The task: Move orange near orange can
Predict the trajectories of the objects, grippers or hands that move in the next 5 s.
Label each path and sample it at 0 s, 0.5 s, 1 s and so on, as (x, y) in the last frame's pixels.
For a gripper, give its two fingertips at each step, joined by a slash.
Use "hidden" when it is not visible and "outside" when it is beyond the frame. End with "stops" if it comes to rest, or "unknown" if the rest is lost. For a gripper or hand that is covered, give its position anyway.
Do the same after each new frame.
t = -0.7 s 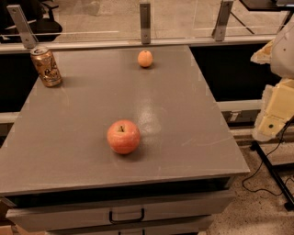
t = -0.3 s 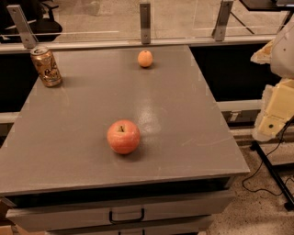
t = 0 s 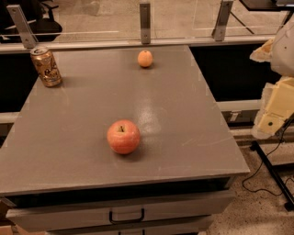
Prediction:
small orange fruit: (145, 59) (145, 59) (145, 59) (145, 59) (145, 59) (145, 59) (145, 59) (145, 59) (145, 59) (145, 56) (145, 49)
robot gripper with yellow fingers: (259, 135)/(252, 57) (232, 117)/(230, 50) (212, 104)/(216, 42) (195, 92)/(206, 34) (174, 82)/(192, 31) (152, 75)/(177, 36) (136, 71)/(163, 44) (134, 67)/(158, 45) (136, 64)/(150, 50) (138, 60)/(145, 52) (138, 53)/(146, 45)

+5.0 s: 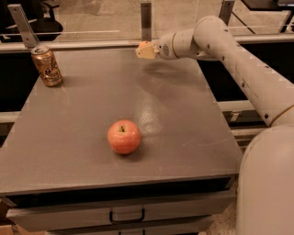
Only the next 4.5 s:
small orange fruit: (145, 49) (122, 55) (98, 61) (79, 64) (70, 69) (68, 73) (67, 76) (67, 77) stops
robot gripper with yellow fingers: (138, 53)/(146, 45) (115, 60)/(123, 50) (92, 67)/(100, 55) (74, 70)/(82, 57) (64, 77)/(72, 62) (61, 80)/(69, 66) (63, 83)/(76, 61) (68, 84)/(88, 51) (82, 67)/(110, 27) (107, 30)/(138, 3)

